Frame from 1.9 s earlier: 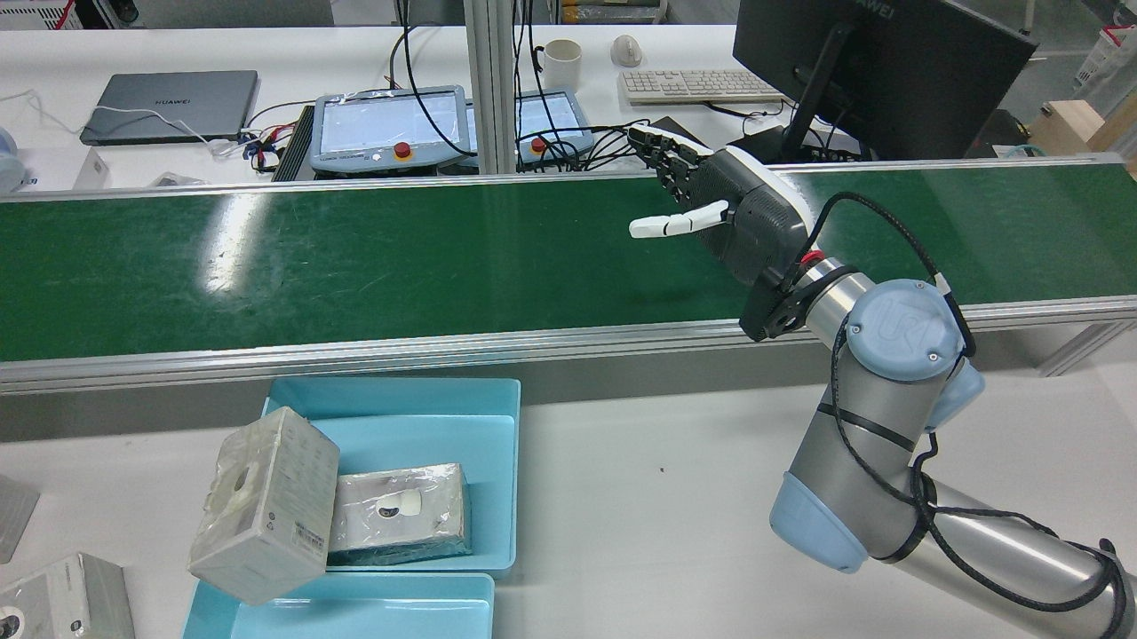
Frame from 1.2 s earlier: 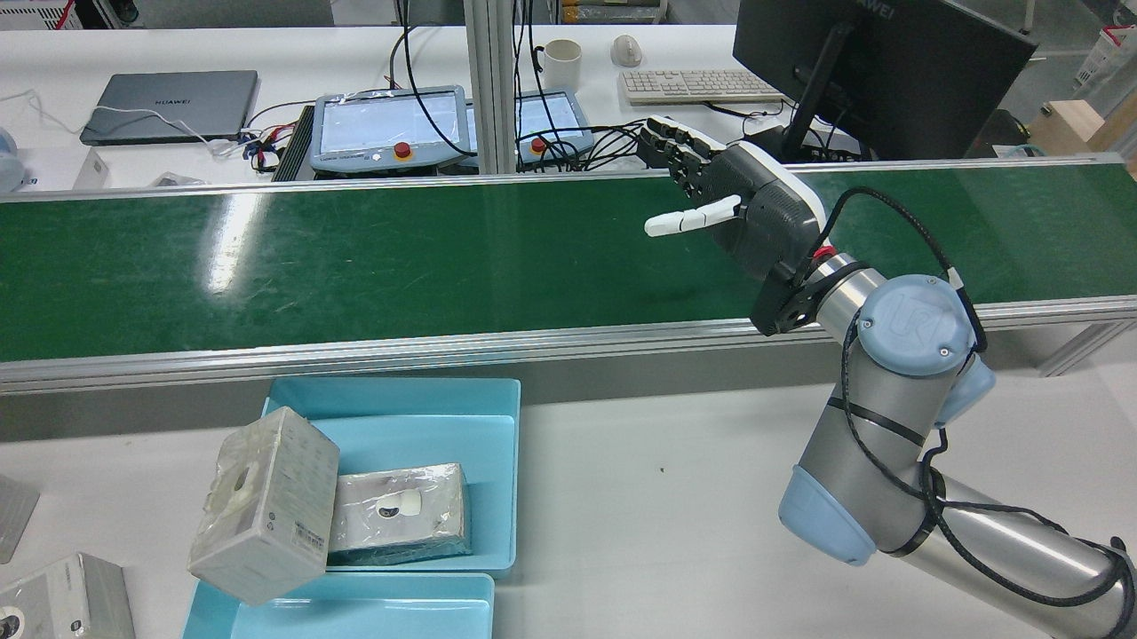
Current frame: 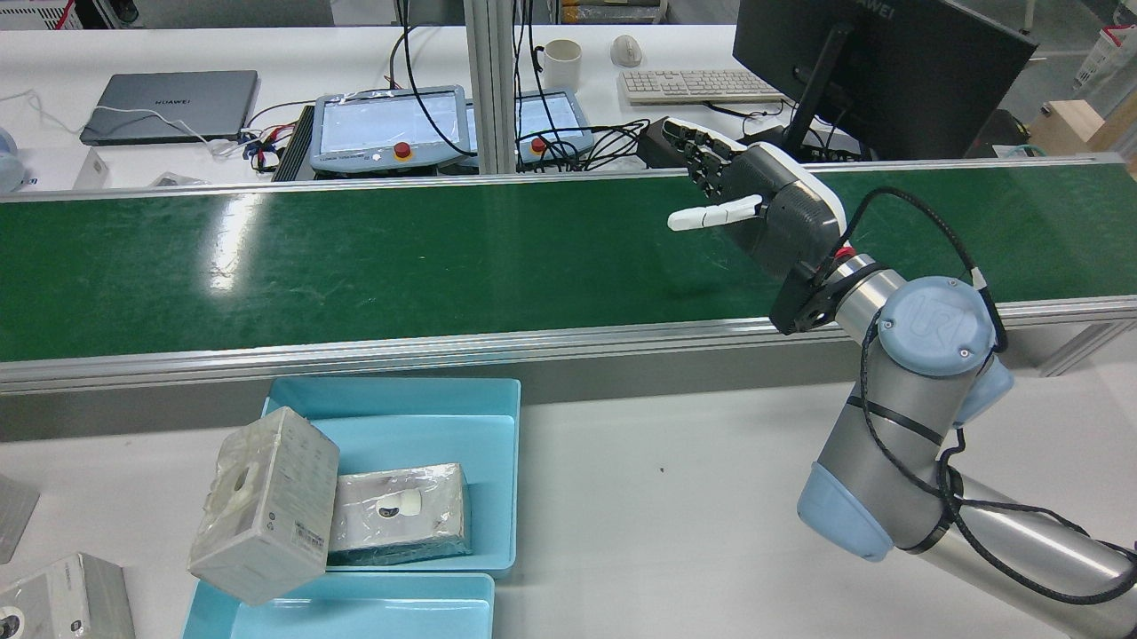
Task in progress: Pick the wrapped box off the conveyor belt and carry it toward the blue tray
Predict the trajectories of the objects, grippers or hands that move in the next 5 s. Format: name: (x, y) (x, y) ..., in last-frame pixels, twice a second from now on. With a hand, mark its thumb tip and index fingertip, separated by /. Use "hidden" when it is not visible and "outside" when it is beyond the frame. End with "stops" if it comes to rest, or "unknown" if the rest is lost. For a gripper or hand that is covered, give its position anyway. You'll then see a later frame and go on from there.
white plastic-wrapped box: hidden hidden hidden (5, 264) (12, 258) (23, 246) (40, 236) (64, 232) (87, 228) (117, 226) (151, 224)
five-fingered robot hand: (672, 222)/(664, 124) (663, 225)/(656, 131) (660, 225)/(652, 131) (658, 225)/(650, 131) (658, 224)/(649, 133) (656, 222)/(645, 131) stops

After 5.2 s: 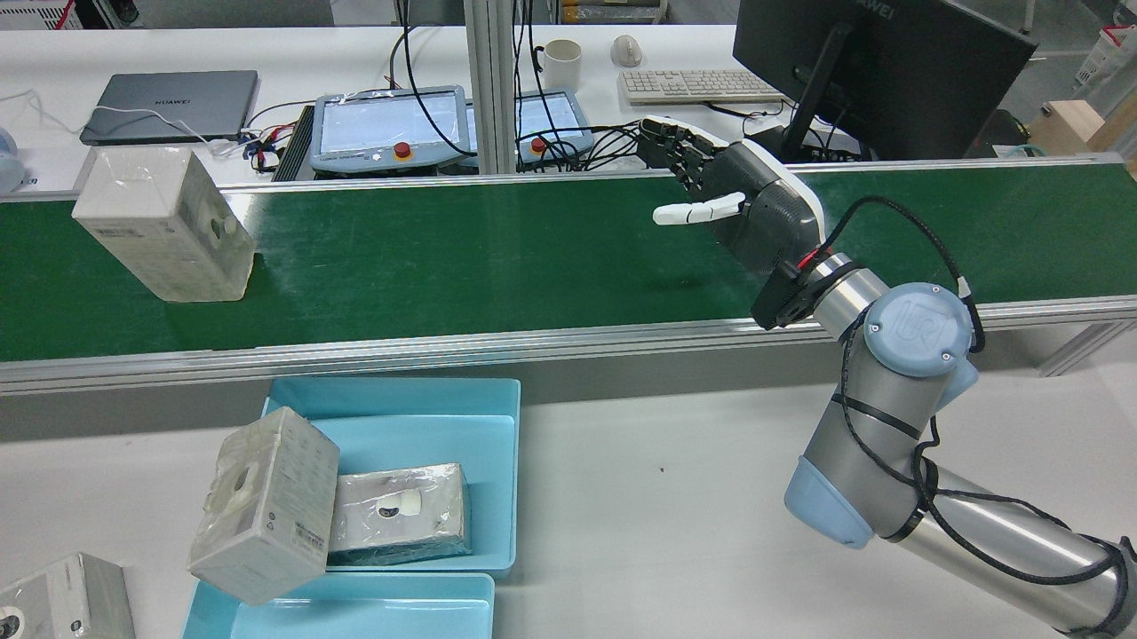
white plastic-wrapped box: (167, 224) (204, 223) (239, 221) (273, 219) (307, 218) (344, 217) (377, 215) (410, 214) (444, 212) (477, 211) (511, 209)
five-fingered robot hand: (656, 215)/(641, 124) (656, 215)/(641, 124) (656, 215)/(641, 124) (652, 226)/(636, 130) (649, 239)/(629, 137) stops

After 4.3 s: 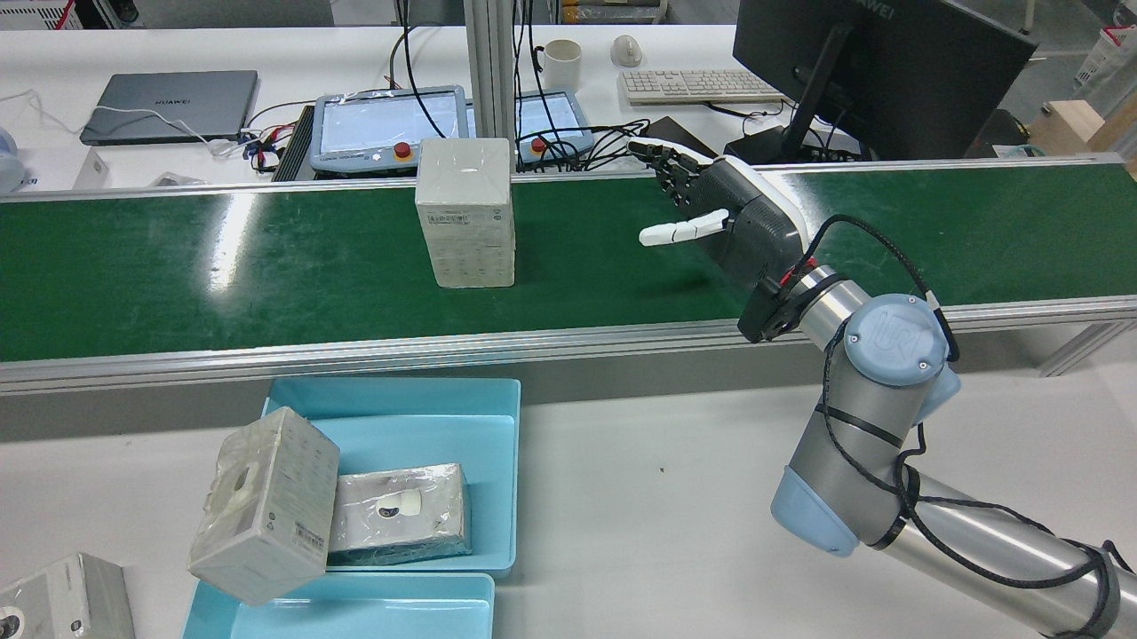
white plastic-wrapped box: (465, 211) (499, 210) (533, 208) (571, 206) (602, 204) (601, 203) (591, 200) (562, 209) (429, 277) (329, 348) (265, 361)
five-fingered robot hand: (641, 238)/(629, 142) (643, 239)/(629, 142) (645, 241)/(629, 142) (655, 241)/(631, 144) (643, 234)/(626, 148) (623, 237)/(612, 151) (602, 243)/(595, 154) (566, 261)/(559, 163) (451, 341)/(419, 204) (367, 407)/(315, 274) (316, 407)/(258, 288)

